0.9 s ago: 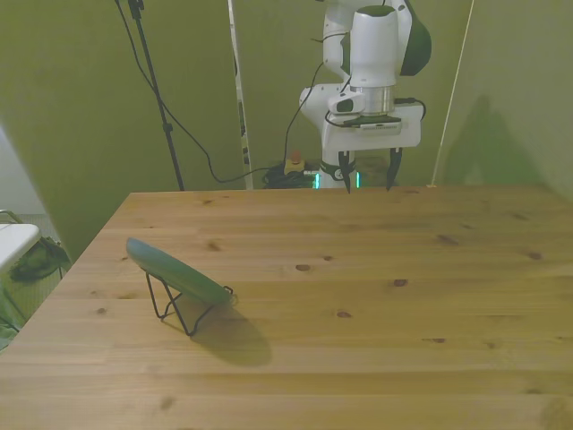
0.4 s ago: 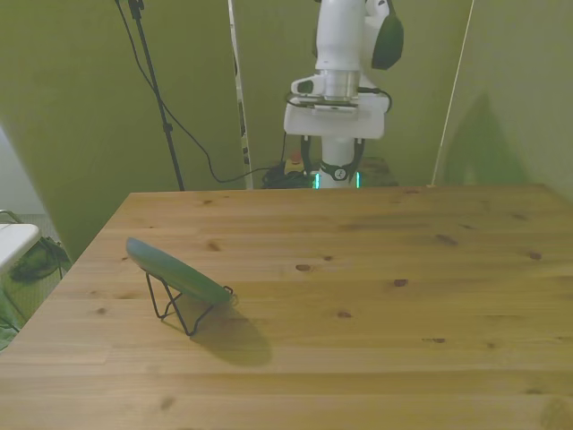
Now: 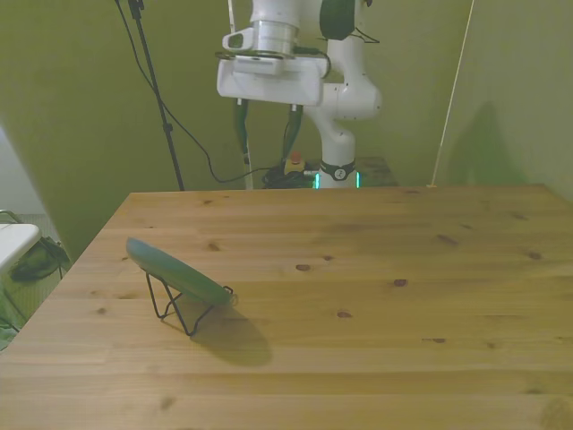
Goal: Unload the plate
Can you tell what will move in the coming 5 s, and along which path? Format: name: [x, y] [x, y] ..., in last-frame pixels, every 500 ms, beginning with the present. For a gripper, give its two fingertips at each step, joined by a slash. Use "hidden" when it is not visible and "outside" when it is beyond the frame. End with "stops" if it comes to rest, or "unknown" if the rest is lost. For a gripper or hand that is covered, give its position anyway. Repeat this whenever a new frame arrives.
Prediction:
green plate: [178, 271] [178, 271] [178, 271] [178, 271] [178, 271] [178, 271] [178, 271] [178, 271] [178, 271] [178, 275] [205, 275]
gripper: [242, 149]/[280, 154] [205, 142]/[245, 149] [145, 134]/[191, 140] [77, 162]/[134, 173] [74, 184]/[137, 190] [90, 232]/[149, 227] [105, 250]/[160, 244] [102, 255]/[155, 254] [113, 260]/[154, 259] [128, 263]/[150, 262] [132, 253]/[133, 253]

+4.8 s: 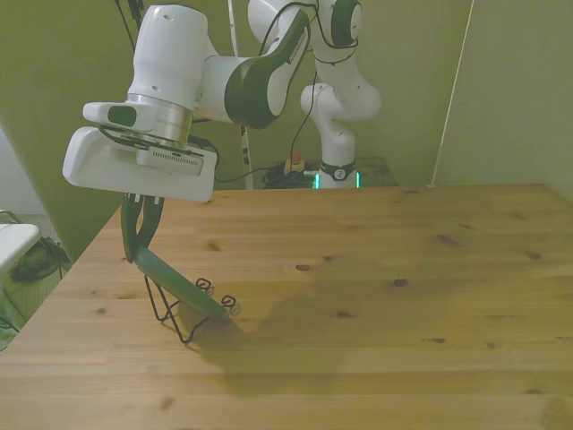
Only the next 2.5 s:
green plate: [178, 280] [244, 268] [311, 255] [328, 283] [333, 314] [336, 316]
gripper: [134, 259]/[137, 259] [150, 228]/[150, 228] [240, 232]/[240, 232] [288, 314]/[288, 314] [283, 325]/[283, 325] [279, 326]/[287, 321]

